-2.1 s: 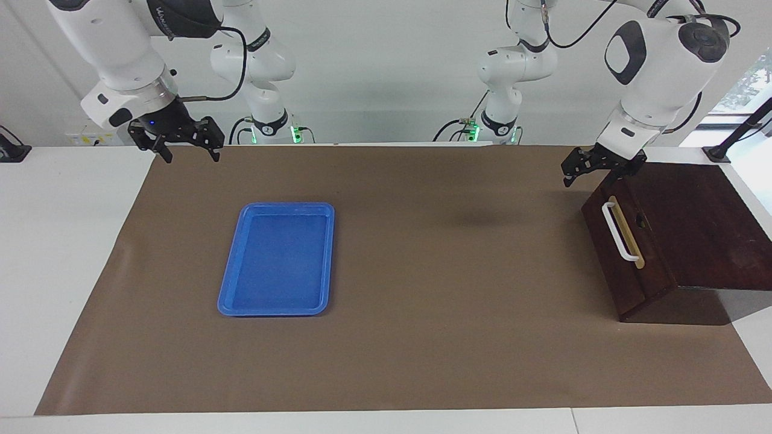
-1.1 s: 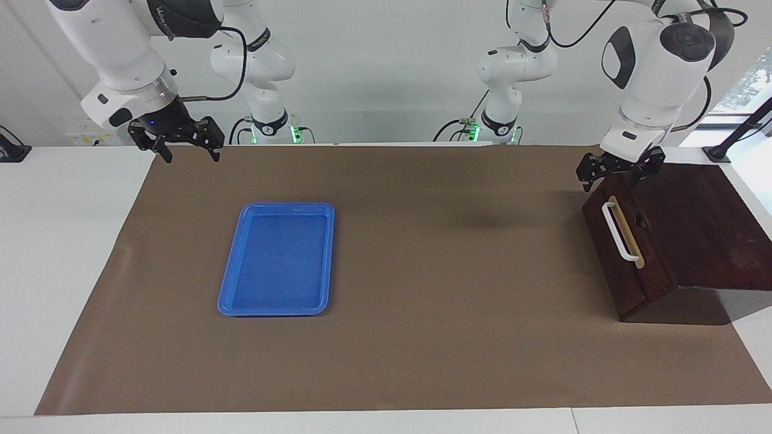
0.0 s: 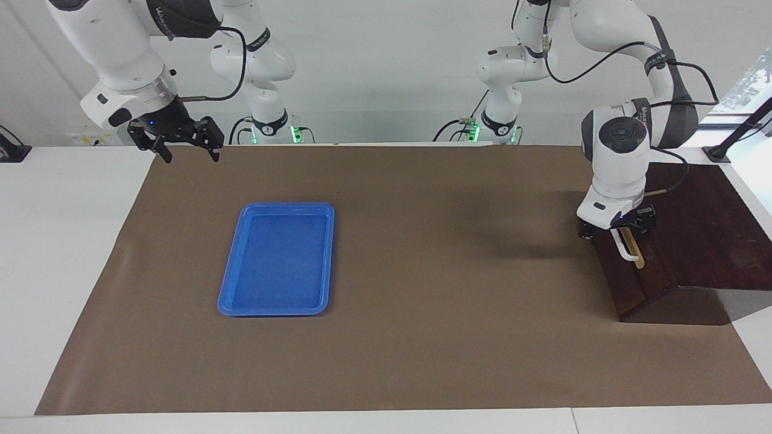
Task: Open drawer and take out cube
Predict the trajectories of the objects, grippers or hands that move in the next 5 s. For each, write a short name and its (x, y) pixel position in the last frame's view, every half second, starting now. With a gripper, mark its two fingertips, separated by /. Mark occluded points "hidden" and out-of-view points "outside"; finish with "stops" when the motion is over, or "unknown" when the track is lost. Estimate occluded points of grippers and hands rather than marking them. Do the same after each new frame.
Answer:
wooden drawer with white handle: (665, 235) (665, 235) (665, 235) (655, 235) (625, 235) (611, 235) stops
yellow cube: hidden hidden hidden (645, 228) (615, 228) (600, 228) stops
robot's left gripper: (596, 242)/(637, 236) (591, 245)/(632, 240) (585, 245)/(625, 241) (573, 246)/(612, 243) (539, 244)/(577, 242) (525, 240)/(562, 239) (520, 231)/(559, 229) (549, 230)/(581, 216) (622, 232)/(627, 203) (624, 239)/(613, 208) (625, 241)/(610, 211)

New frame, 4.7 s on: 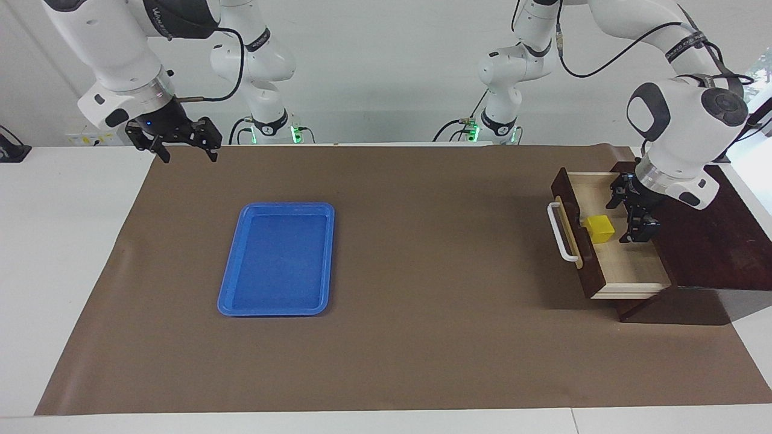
yellow cube: (598, 228) (598, 228) (598, 228) (599, 231) (603, 221) (598, 209) (505, 201) (456, 207) (446, 211) stops
robot's left gripper: (626, 240)/(612, 209) (623, 242)/(607, 212) (620, 241)/(604, 214) (614, 239)/(603, 222) (619, 238)/(608, 221) (617, 216)/(608, 198) (520, 209)/(514, 190) (462, 217)/(457, 199) stops
robot's right gripper: (169, 159)/(213, 158) (169, 159)/(213, 158) (169, 159)/(213, 158) (170, 160)/(213, 159) (170, 160)/(214, 159) (171, 159)/(214, 160) (214, 159)/(248, 167) (295, 176)/(311, 199) (356, 195)/(363, 223) (400, 208)/(404, 239) (435, 206)/(441, 237)

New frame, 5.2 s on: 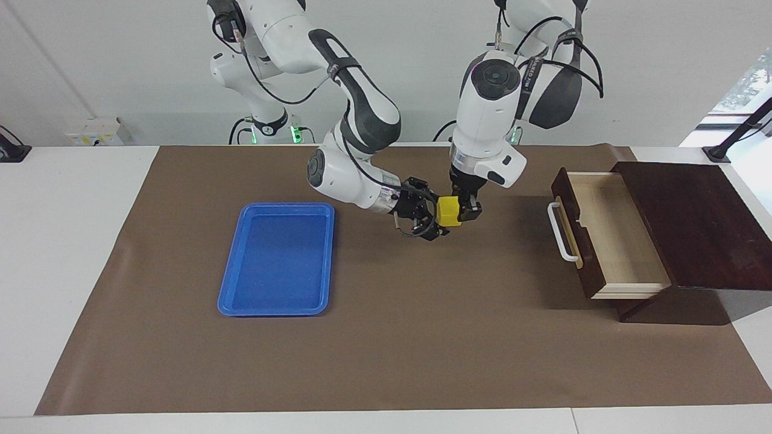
wooden drawer with white handle: (609, 235) (609, 235) (609, 235) (609, 235) (609, 235) (609, 235) (609, 235) (609, 235) (610, 235) (626, 234) (655, 235)
yellow cube: (449, 211) (449, 211) (448, 211) (448, 211) (448, 209) (448, 209) (449, 207) (421, 222) (356, 254) (315, 273) (305, 280)
robot's left gripper: (463, 220)/(457, 201) (463, 220)/(457, 201) (462, 220)/(457, 201) (462, 219)/(456, 200) (462, 218)/(457, 199) (462, 218)/(456, 199) (464, 221)/(457, 196) (504, 239)/(496, 206) (561, 247)/(553, 214) (590, 246)/(582, 214) (635, 248)/(624, 216)
robot's right gripper: (440, 202)/(447, 232) (441, 198)/(449, 228) (441, 194)/(448, 224) (443, 198)/(448, 224) (446, 204)/(449, 223) (445, 204)/(448, 223) (446, 202)/(449, 221) (436, 207)/(438, 226) (348, 250)/(343, 271) (310, 271)/(306, 291) (303, 277)/(301, 296)

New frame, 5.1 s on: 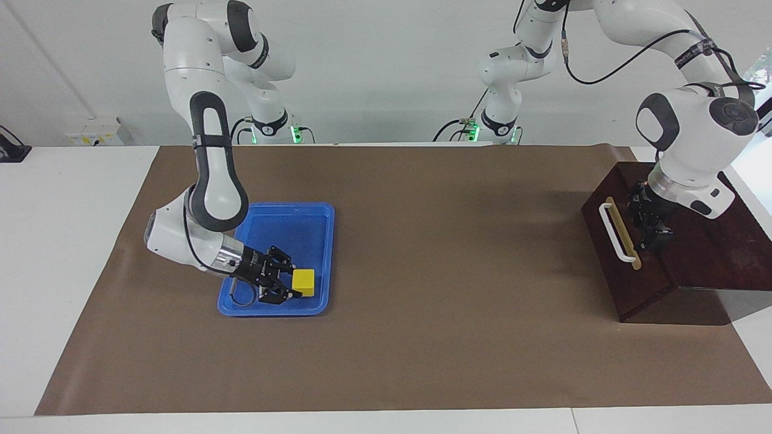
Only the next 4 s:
robot's left gripper: (641, 248)/(630, 216) (646, 247)/(637, 216) (628, 215)/(636, 189) (598, 193)/(624, 178) (569, 189)/(604, 181) (571, 178)/(610, 178) stops
robot's right gripper: (303, 277)/(301, 296) (305, 274)/(304, 291) (304, 268)/(303, 294) (303, 266)/(301, 295) (296, 243)/(296, 274) (258, 186)/(273, 211) (191, 163)/(232, 165) (165, 152)/(211, 144) (172, 163)/(215, 158)

